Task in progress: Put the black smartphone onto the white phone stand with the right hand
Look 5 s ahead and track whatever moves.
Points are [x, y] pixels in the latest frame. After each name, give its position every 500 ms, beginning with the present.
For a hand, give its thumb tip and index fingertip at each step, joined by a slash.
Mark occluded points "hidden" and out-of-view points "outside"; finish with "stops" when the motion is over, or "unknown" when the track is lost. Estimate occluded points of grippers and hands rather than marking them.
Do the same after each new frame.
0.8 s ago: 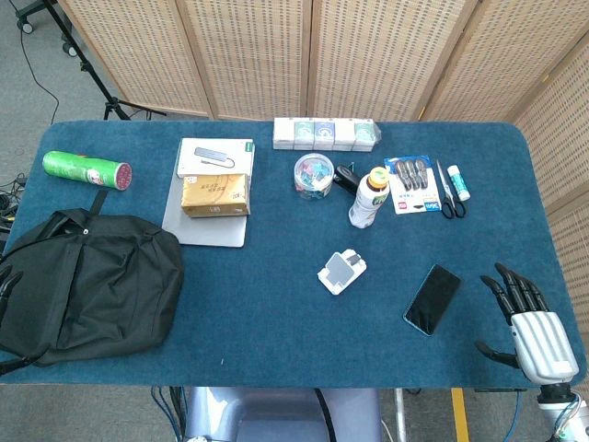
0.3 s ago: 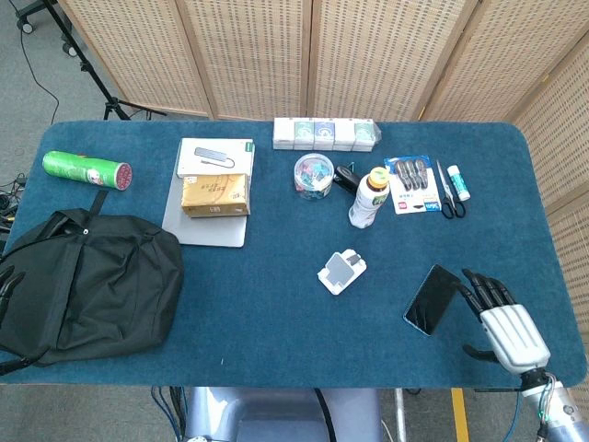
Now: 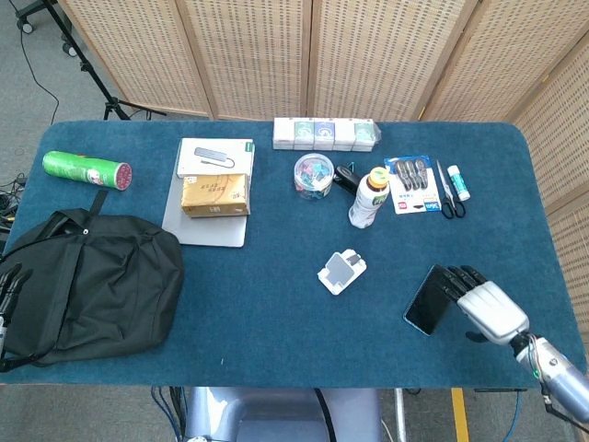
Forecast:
black smartphone: [432, 300] [432, 300] [432, 300] [433, 301] [438, 299] [424, 267] [405, 240] [381, 235] [366, 241] [362, 245] [357, 250]
right robot hand: [466, 334]/[438, 285] [452, 327]/[410, 288] [448, 326]/[407, 293] [448, 327]/[412, 297] [447, 323]/[417, 292] [431, 296]/[399, 263] [405, 277]/[379, 241] [378, 267]/[385, 231] [369, 267]/[369, 237] [366, 269]/[364, 241] [364, 270]/[359, 246]

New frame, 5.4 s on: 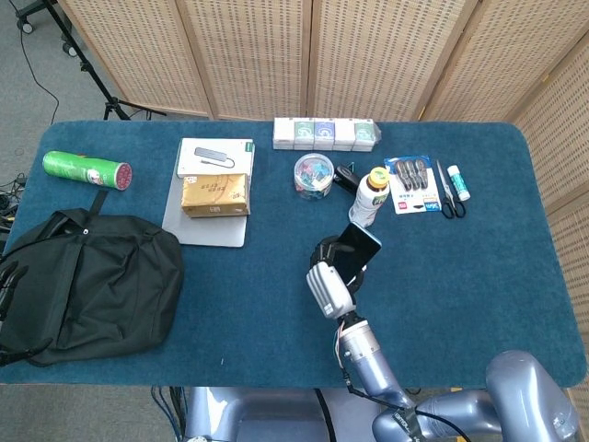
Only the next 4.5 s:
black smartphone: [352, 254] [349, 258] [348, 259] [347, 261] stops
right robot hand: [362, 272]/[354, 250] [360, 275]/[352, 256] [359, 276]/[350, 258] [358, 279]/[350, 261] [358, 280]/[348, 263] [357, 282]/[348, 266] [357, 281]/[347, 265] [356, 281]/[346, 267] [358, 282]/[350, 267] [371, 269]/[360, 243]

